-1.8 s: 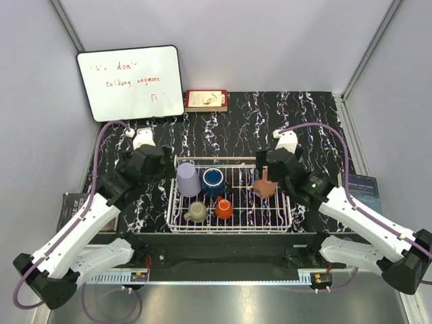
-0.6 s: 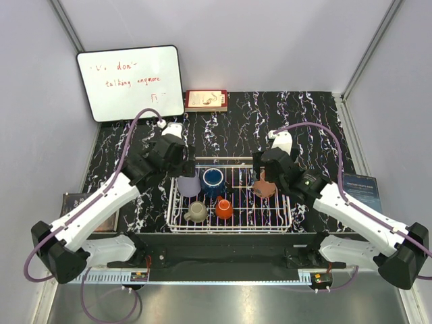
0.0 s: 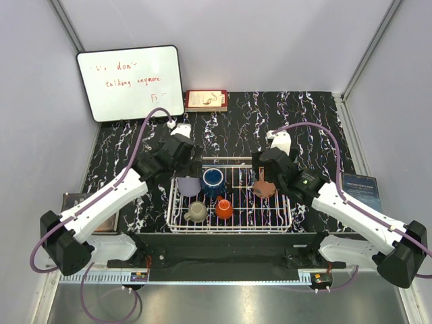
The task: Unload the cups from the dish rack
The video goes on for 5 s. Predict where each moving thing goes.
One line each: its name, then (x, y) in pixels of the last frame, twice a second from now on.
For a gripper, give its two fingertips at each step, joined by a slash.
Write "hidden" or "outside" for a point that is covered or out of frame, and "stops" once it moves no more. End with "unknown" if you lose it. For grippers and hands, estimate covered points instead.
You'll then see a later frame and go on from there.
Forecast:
lavender plastic cup: (188, 180) (188, 180) (188, 180) (189, 173) (191, 161) (198, 150) (216, 151) (227, 147) (228, 148) (238, 151) hidden
robot's left gripper: (174, 165)/(198, 168) (178, 168)/(202, 170) (181, 170)/(198, 172) (180, 170)/(197, 172) (179, 150)/(197, 151) (176, 138)/(195, 140) (203, 147)/(215, 152) (208, 135)/(212, 138) (214, 142)/(215, 145) (215, 146)/(215, 147) (188, 136)/(202, 135)
robot's right gripper: (257, 168)/(282, 166) (257, 169)/(281, 166) (257, 169)/(281, 167) (257, 169)/(281, 167) (257, 169)/(281, 167) (253, 166)/(277, 165) (245, 151)/(262, 149) (241, 161)/(253, 156) (227, 159)/(238, 155) (223, 159)/(224, 158) (272, 138)/(274, 138)

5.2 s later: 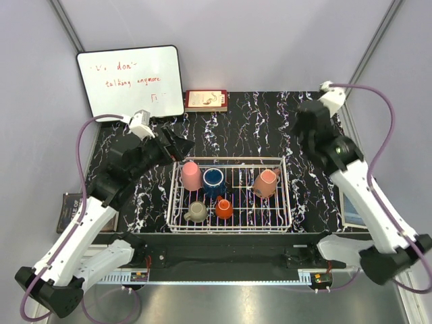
lavender plastic cup: hidden (335, 134) (341, 141) (344, 143) stops
pink plastic cup: (191, 176) (191, 176) (191, 176) (191, 176) (191, 176) (191, 176) (191, 176) (191, 176) (191, 176) (192, 165) (199, 144)
robot's left gripper: (175, 147)/(194, 142) (167, 159)/(188, 153) (168, 164)/(189, 158) (169, 166)/(190, 160) (169, 166)/(190, 160) (168, 168)/(189, 162) (167, 165)/(189, 160) (176, 164)/(199, 164) (181, 169)/(202, 168) (181, 169)/(197, 169) (182, 134)/(198, 135)
robot's right gripper: (301, 120)/(303, 121) (325, 126)/(327, 127) (332, 136)/(334, 138) (336, 140)/(338, 141) (333, 139)/(337, 143) (331, 119)/(341, 131) (305, 99)/(321, 114) (250, 146)/(270, 150) (252, 157)/(273, 161) stops

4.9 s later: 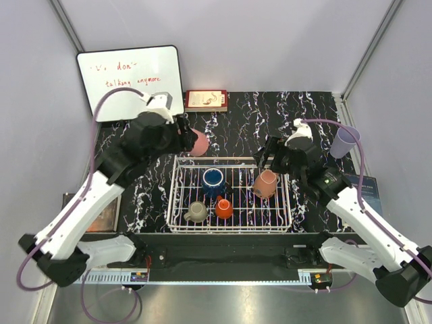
pink plastic cup: (195, 142) (225, 158) (232, 148) (239, 148) (255, 154) (316, 121) (346, 108) (329, 110) (321, 122) (319, 116) (317, 124)
robot's left gripper: (180, 136)/(196, 136) (211, 149)/(221, 153) (219, 141)/(224, 145) (227, 142)/(232, 144) (219, 142)/(231, 144) (185, 148)/(204, 145) (170, 163)/(192, 158) (172, 167)/(194, 163) (174, 169)/(196, 165) (176, 171)/(198, 167) (179, 174)/(201, 170)
robot's right gripper: (255, 155)/(275, 159) (245, 158)/(258, 157) (239, 160)/(246, 157) (233, 158)/(235, 157) (244, 160)/(245, 160) (305, 123)/(307, 124) (344, 103)/(346, 104) (319, 104)/(320, 105) (310, 124)/(311, 125) (310, 117)/(311, 117) (310, 120)/(311, 121)

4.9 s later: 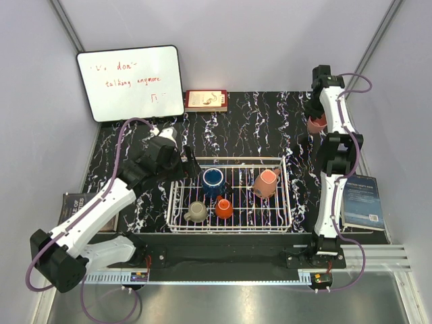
pink plastic cup: (317, 122) (316, 131) (317, 133) (317, 133) hidden hidden hidden hidden hidden (317, 133) (317, 133)
robot's left gripper: (179, 174)/(200, 170) (181, 175)/(202, 171) (182, 177)/(203, 173) (184, 179)/(205, 176) (184, 177)/(207, 175) (210, 165)/(234, 171) (234, 174)/(256, 185) (252, 171)/(274, 182) (257, 173)/(279, 185) (257, 177)/(277, 187) (257, 180)/(274, 189)
robot's right gripper: (309, 120)/(311, 121) (307, 132)/(308, 133) (306, 135)/(309, 137) (308, 124)/(314, 129) (289, 98)/(308, 112) (260, 124)/(282, 131) (271, 142)/(293, 147) (271, 151)/(292, 155) (281, 153)/(303, 160) (280, 152)/(300, 157) (278, 151)/(298, 156)

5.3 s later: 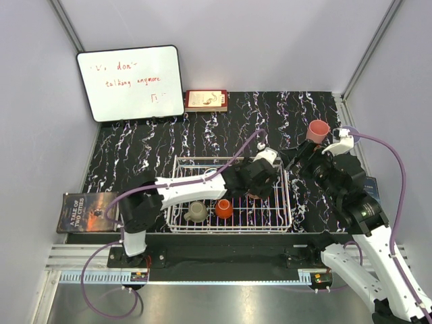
salmon patterned mug: (260, 184) (249, 165) (230, 155) (229, 156) (233, 158) (238, 160) (240, 161) (240, 162) (240, 164) (241, 165) (252, 157)
robot's left gripper: (249, 179)/(267, 188) (239, 161)/(259, 168) (223, 157)/(235, 157) (227, 159)/(231, 157) (233, 160)/(234, 158) (242, 164)/(243, 162) (243, 166)/(244, 163) (243, 165)/(243, 164) (243, 168)/(244, 167) (241, 170)/(242, 169) (234, 171)/(243, 169)
robot's right gripper: (280, 150)/(300, 155) (290, 143)/(312, 152) (268, 154)/(280, 159) (252, 154)/(256, 157) (247, 155)/(248, 157) (236, 159)/(237, 162) (237, 158)/(238, 161) (237, 160)/(236, 160) (237, 158)/(237, 159) (236, 161)/(236, 162) (243, 161)/(243, 161)

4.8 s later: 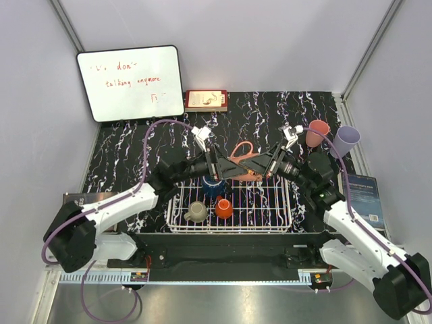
salmon patterned mug: (244, 165) (269, 139) (283, 119) (287, 120) (291, 129) (290, 135) (291, 134) (294, 133) stops
robot's left gripper: (239, 170)/(246, 170) (211, 171)/(226, 166) (192, 176)/(210, 170) (188, 180)/(208, 174) (189, 182)/(210, 177) (189, 183)/(210, 178) (190, 184)/(211, 179) (191, 184)/(211, 179) (191, 185)/(212, 180) (192, 186)/(213, 181) (188, 182)/(210, 178)
robot's right gripper: (240, 162)/(241, 162) (265, 133)/(267, 134) (274, 112)/(277, 113) (279, 111)/(281, 112) (283, 123)/(286, 124) (281, 132)/(284, 133) (283, 131)/(285, 132) (287, 130)/(289, 131) (287, 130)/(289, 131) (284, 125)/(292, 129) (272, 103)/(291, 112)

